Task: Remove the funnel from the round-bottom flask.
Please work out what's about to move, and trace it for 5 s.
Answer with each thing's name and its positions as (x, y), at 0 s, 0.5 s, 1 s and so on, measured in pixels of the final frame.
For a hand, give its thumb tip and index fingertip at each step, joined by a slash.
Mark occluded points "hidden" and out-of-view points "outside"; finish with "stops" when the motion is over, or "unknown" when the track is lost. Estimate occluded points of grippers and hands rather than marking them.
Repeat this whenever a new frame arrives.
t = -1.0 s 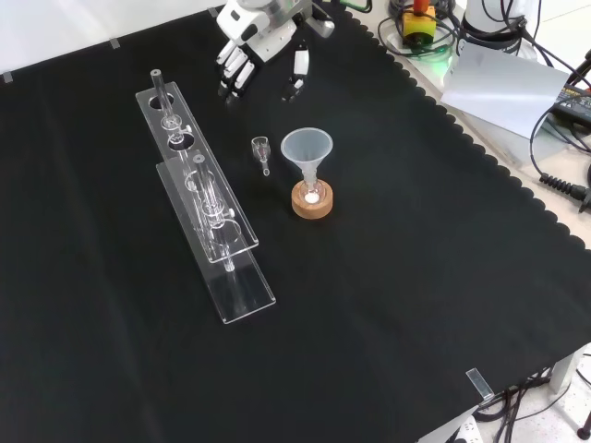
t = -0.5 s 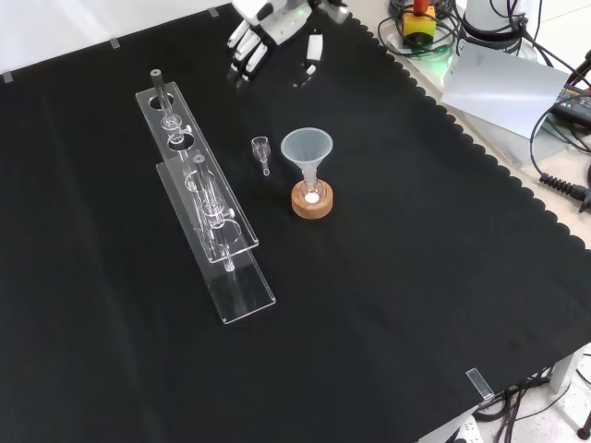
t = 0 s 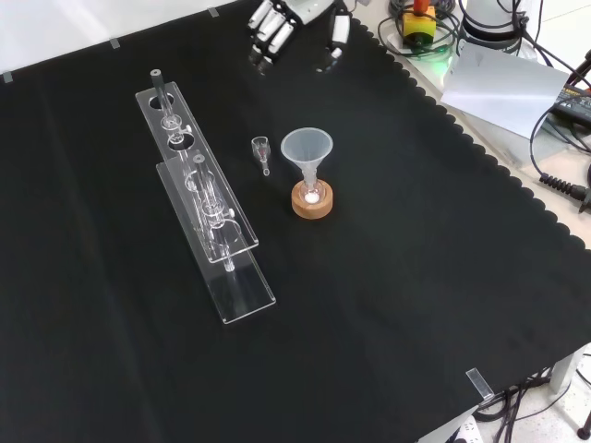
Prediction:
white five-fingered robot hand: (321, 70)/(262, 72) (348, 86)/(279, 91) (356, 102)/(281, 112) (359, 118)/(282, 133) (360, 129)/(285, 148) (357, 142)/(283, 162) (352, 143)/(276, 164) (347, 147)/(276, 167) (344, 150)/(276, 169) (341, 153)/(276, 170) (339, 153)/(276, 168)

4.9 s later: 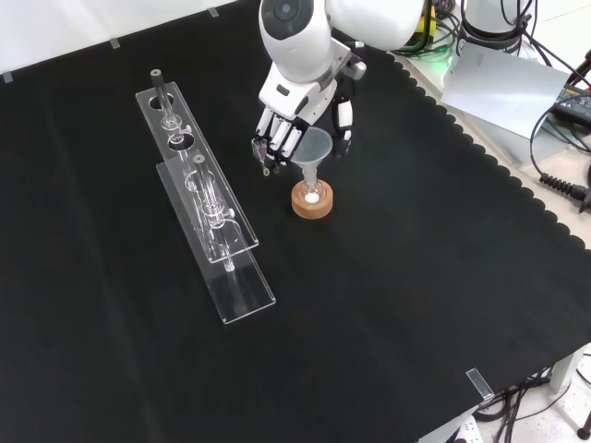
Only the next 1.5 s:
translucent plastic funnel: (307, 151) (308, 140) (308, 128) (308, 121)
white five-fingered robot hand: (339, 155)/(276, 171) (339, 144)/(275, 159) (340, 134)/(275, 147) (340, 127)/(274, 140)

